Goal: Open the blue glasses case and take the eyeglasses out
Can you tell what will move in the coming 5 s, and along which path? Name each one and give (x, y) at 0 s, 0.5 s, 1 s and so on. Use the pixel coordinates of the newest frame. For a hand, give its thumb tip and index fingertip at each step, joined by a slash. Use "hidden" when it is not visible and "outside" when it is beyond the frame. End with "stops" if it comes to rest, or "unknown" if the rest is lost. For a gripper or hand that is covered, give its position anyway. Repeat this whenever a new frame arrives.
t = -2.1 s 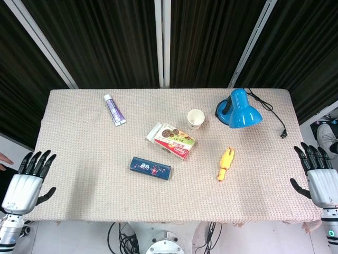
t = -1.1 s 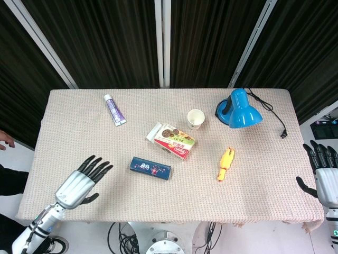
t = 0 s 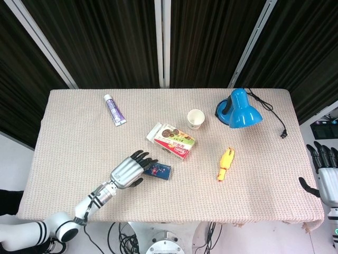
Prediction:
blue glasses case: (151, 168) (151, 168) (151, 168) (151, 168) (151, 168) (151, 168) (147, 174) (140, 174) (137, 171) stops
thin-framed eyeglasses: hidden hidden hidden hidden hidden hidden (143, 185) (140, 180) (139, 176) stops
left robot hand: (143, 179)/(158, 160) (146, 177)/(161, 159) (147, 175)/(162, 159) (148, 174)/(162, 158) (148, 173)/(162, 159) (149, 171)/(161, 160) (149, 167)/(158, 158) (145, 163)/(152, 153) (139, 163)/(147, 149) (133, 169)/(144, 146) (118, 186)/(132, 164)

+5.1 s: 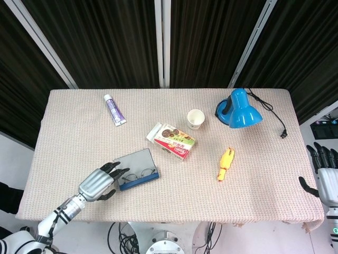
blue glasses case: (136, 169) (136, 171) (135, 179) (135, 180) (135, 180) (131, 182) (126, 186) (123, 191) (119, 195) (117, 197) (117, 198)
thin-framed eyeglasses: (139, 176) (139, 177) (141, 181) (141, 181) (141, 181) (138, 182) (132, 181) (126, 183) (121, 186) (118, 188) (118, 188)
left robot hand: (115, 190)/(129, 169) (117, 199)/(132, 179) (131, 206)/(148, 187) (151, 196)/(169, 178) (155, 189)/(173, 172) (148, 177)/(163, 161) (137, 170)/(149, 155) (129, 168)/(140, 153) (121, 169)/(131, 153) (115, 171)/(125, 155) (118, 181)/(129, 164)
right robot hand: (300, 177)/(307, 146) (302, 177)/(309, 145) (301, 178)/(309, 146) (300, 178)/(308, 146) (301, 178)/(309, 146) (300, 178)/(307, 146) (298, 178)/(305, 147) (297, 178)/(304, 147) (296, 178)/(302, 147) stops

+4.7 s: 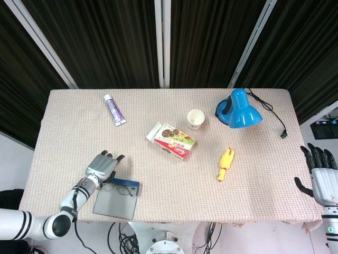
blue glasses case: (117, 198) (117, 198) (117, 198) (117, 198) (117, 198) (117, 196) (119, 186) (123, 175) (125, 170) (125, 164) (125, 159)
thin-framed eyeglasses: (118, 188) (118, 188) (118, 188) (118, 188) (118, 188) (117, 187) (119, 177) (122, 171) (120, 176) (121, 171) (122, 168)
left robot hand: (115, 172)/(124, 156) (120, 186)/(132, 169) (117, 188)/(125, 176) (119, 187)/(125, 177) (118, 186)/(123, 179) (118, 184)/(122, 177) (121, 174)/(124, 168) (123, 164)/(126, 158) (125, 159)/(128, 151) (125, 153)/(130, 136) (123, 153)/(129, 133)

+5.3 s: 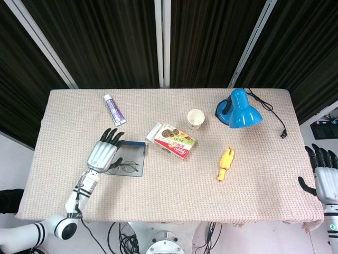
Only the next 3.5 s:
thin-framed eyeglasses: (122, 167) (122, 167) (122, 167) (122, 171) (124, 177) (124, 187) (123, 194) (124, 192)
left robot hand: (121, 158)/(125, 141) (116, 171)/(120, 157) (118, 172)/(122, 160) (121, 173)/(122, 167) (123, 178)/(122, 175) (123, 188)/(122, 185) (120, 195)/(122, 185) (118, 193)/(126, 166)

